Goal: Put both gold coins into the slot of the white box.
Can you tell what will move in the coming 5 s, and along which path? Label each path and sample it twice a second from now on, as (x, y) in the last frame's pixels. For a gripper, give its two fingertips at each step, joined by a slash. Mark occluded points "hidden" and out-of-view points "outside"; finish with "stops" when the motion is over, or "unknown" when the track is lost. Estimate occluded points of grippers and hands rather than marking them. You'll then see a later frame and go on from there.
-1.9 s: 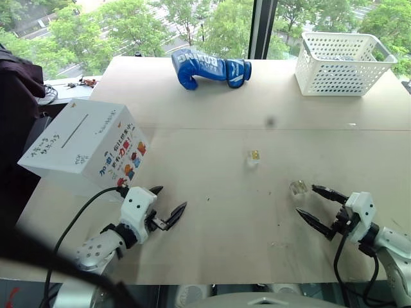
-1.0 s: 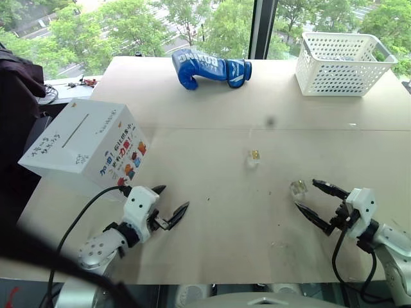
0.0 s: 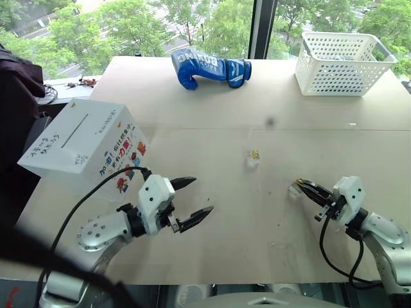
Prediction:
gold coin: (299, 183) (265, 157) (247, 149) (245, 149) (244, 151) (240, 149) (221, 154) (182, 115) hidden hidden (60, 135)
left gripper: (196, 178)/(214, 207) (222, 137)/(236, 147) (234, 133)/(240, 136) (237, 137)/(240, 139) (240, 139)/(242, 141) (237, 138)/(239, 138) (218, 142)/(220, 143) (155, 93)/(157, 94) (93, 69)/(96, 71) (70, 107)/(73, 108) (60, 122)/(63, 123)
right gripper: (300, 180)/(297, 183) (266, 154)/(263, 156) (249, 147)/(245, 149) (246, 146)/(243, 148) (245, 147)/(241, 150) (242, 145)/(237, 150) (260, 142)/(256, 153) (255, 120)/(251, 138) (234, 103)/(230, 132) (230, 97)/(226, 126) (231, 96)/(227, 125)

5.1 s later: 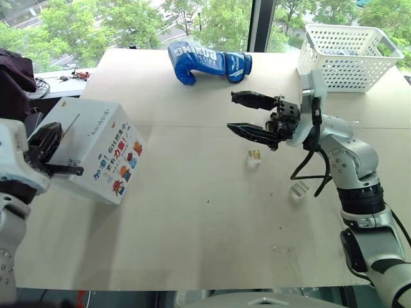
gold coin: (255, 155) (254, 154) (252, 153) (254, 154) (253, 153) (250, 153) (244, 145) (215, 96) (203, 100) (199, 107) (181, 98)
left gripper: (58, 123)/(61, 124) (58, 125)/(61, 126) (58, 127)/(60, 128) (82, 116)/(91, 114) (147, 157)/(175, 175) (155, 160)/(182, 179) (163, 155)/(189, 171) (179, 98)/(182, 97) (194, 103)/(196, 102) (195, 103)/(197, 102) (178, 95)/(180, 94)
right gripper: (231, 96)/(227, 124) (232, 95)/(227, 124) (232, 94)/(227, 123) (241, 112)/(232, 137) (252, 140)/(238, 157) (251, 148)/(245, 155) (244, 142)/(242, 145) (218, 90)/(215, 92) (207, 94)/(204, 95) (201, 100)/(199, 102) (204, 97)/(199, 103)

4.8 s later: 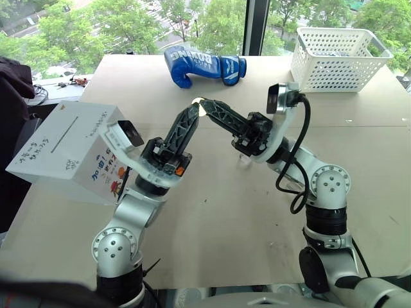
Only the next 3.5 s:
gold coin: (200, 107) (153, 85) (106, 64) (63, 83) (62, 105) (61, 127) hidden hidden
left gripper: (196, 103)/(198, 103) (150, 81)/(153, 82) (105, 59)/(108, 61) (63, 77)/(65, 79) (62, 101)/(65, 103) (62, 125)/(64, 126) (80, 98)/(106, 109) (142, 138)/(169, 152)
right gripper: (203, 100)/(200, 102) (205, 92)/(198, 104) (206, 84)/(197, 106) (205, 81)/(194, 110) (204, 82)/(194, 112) (203, 84)/(193, 114) (229, 95)/(219, 122) (287, 137)/(276, 158)

